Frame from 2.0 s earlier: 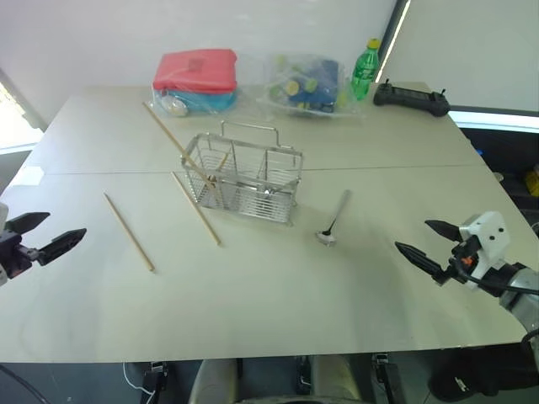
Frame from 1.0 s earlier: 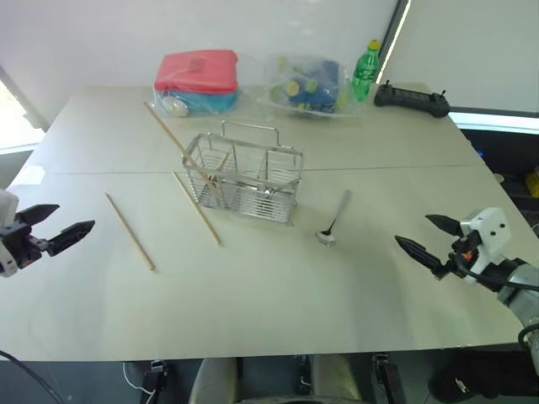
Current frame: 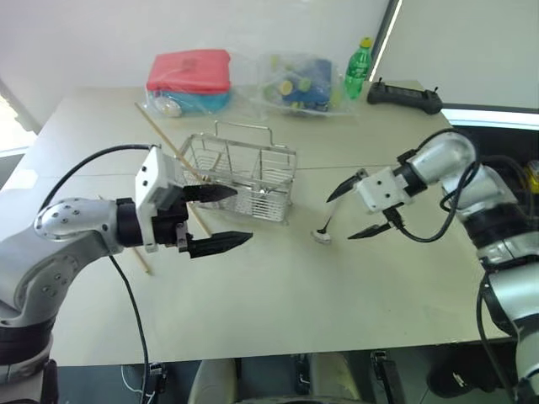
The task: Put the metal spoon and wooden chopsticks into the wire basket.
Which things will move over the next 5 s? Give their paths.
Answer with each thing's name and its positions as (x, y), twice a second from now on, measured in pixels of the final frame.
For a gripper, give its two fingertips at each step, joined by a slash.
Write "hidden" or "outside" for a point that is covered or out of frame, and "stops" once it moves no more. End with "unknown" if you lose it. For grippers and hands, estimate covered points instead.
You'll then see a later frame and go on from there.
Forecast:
metal spoon: (328, 221) (328, 221) (326, 219) (325, 219) (325, 219) (325, 212) (318, 153) (298, 78) (276, 143) (273, 163) (269, 183)
wooden chopstick: (179, 156) (178, 156) (176, 157) (175, 157) (171, 158) (172, 158) (179, 155) (181, 153) (185, 149) (189, 147) (194, 145)
left gripper: (238, 192)/(253, 235) (239, 196)/(256, 240) (240, 188)/(259, 233) (245, 182)/(265, 228) (246, 178)/(267, 224) (238, 169)/(259, 213) (209, 145)/(232, 182) (207, 135)/(229, 175) (201, 130)/(225, 168) (165, 106)/(195, 133) (130, 81)/(164, 98)
right gripper: (326, 202)/(347, 238) (310, 213)/(336, 240) (299, 214)/(330, 236) (313, 223)/(325, 231) (318, 226)/(322, 229) (320, 218)/(324, 222) (321, 154)/(321, 163) (294, 72)/(289, 81) (288, 117)/(278, 133) (327, 139)/(320, 170) (366, 161)/(362, 208)

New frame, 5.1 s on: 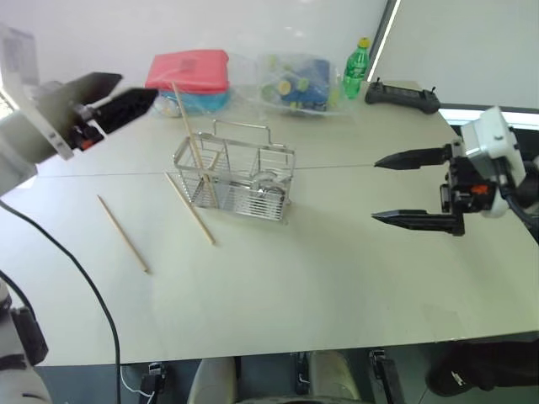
metal spoon: (269, 187) (275, 186) (282, 185) stops
wooden chopstick: (124, 236) (129, 231) (135, 226) (133, 227) (134, 227) (126, 164) (115, 88) (146, 95) (185, 130) (224, 165) (225, 165)
wooden chopstick: (191, 210) (197, 208) (203, 205) stops
wooden chopstick: (195, 145) (202, 143) (210, 141) (207, 142) (210, 141) stops
left gripper: (123, 77)/(158, 91) (108, 125)/(129, 129) (94, 183)/(133, 189) (98, 195)/(136, 185) (108, 197)/(120, 194) (98, 120)/(104, 119) (82, 27)/(88, 26) (112, 1)/(127, 0) (151, 2)/(177, 1) (190, 3)/(227, 1) (172, 60)/(207, 58)
right gripper: (374, 165)/(371, 215) (372, 171)/(364, 220) (362, 173)/(351, 221) (371, 173)/(354, 217) (373, 169)/(355, 213) (373, 174)/(355, 218) (376, 181)/(359, 224) (377, 185)/(358, 226) (379, 185)/(358, 224) (382, 185)/(359, 222) (375, 184)/(352, 222)

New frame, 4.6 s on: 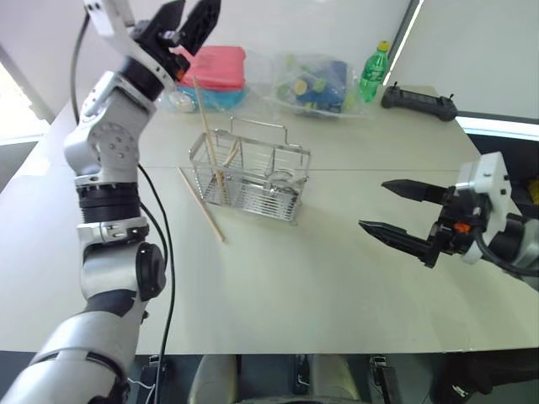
left gripper: (184, 0)/(219, 0) (169, 75)/(204, 72) (153, 149)/(189, 144) (164, 174)/(190, 169) (178, 177)/(187, 175) (173, 178)/(188, 174) (162, 177)/(191, 170) (163, 176)/(194, 169) (177, 179)/(193, 175) (171, 178)/(190, 175) (168, 176)/(193, 171)
right gripper: (382, 183)/(358, 221) (373, 185)/(351, 223) (365, 186)/(344, 224) (364, 187)/(342, 224) (365, 187)/(342, 223) (367, 184)/(343, 220) (366, 182)/(342, 218) (364, 182)/(341, 218) (366, 177)/(341, 213) stops

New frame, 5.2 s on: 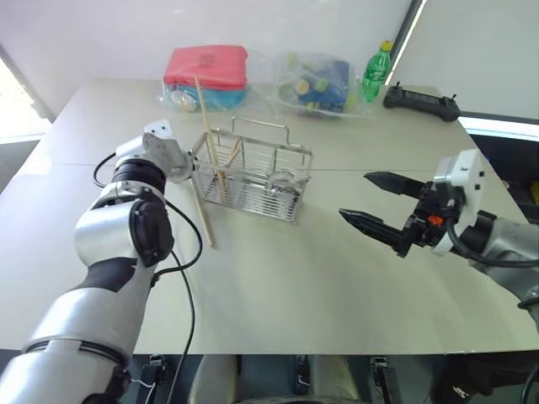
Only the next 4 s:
wooden chopstick: (200, 210) (200, 210) (194, 210) (149, 198) (113, 34) (202, 56) (219, 56) (214, 137) (211, 138)
left gripper: (172, 175)/(196, 169) (184, 179)/(194, 178) (181, 179)/(188, 178) (130, 167)/(136, 165) outside (189, 0)/(196, 0) (207, 0)/(214, 0) (185, 0)/(235, 0) (105, 0)/(147, 0)
right gripper: (364, 175)/(339, 210) (365, 174)/(339, 207) (366, 175)/(340, 209) (365, 178)/(341, 214) (365, 178)/(340, 211) (365, 169)/(338, 199) (369, 177)/(339, 205) (369, 175)/(339, 203) (387, 173)/(359, 200)

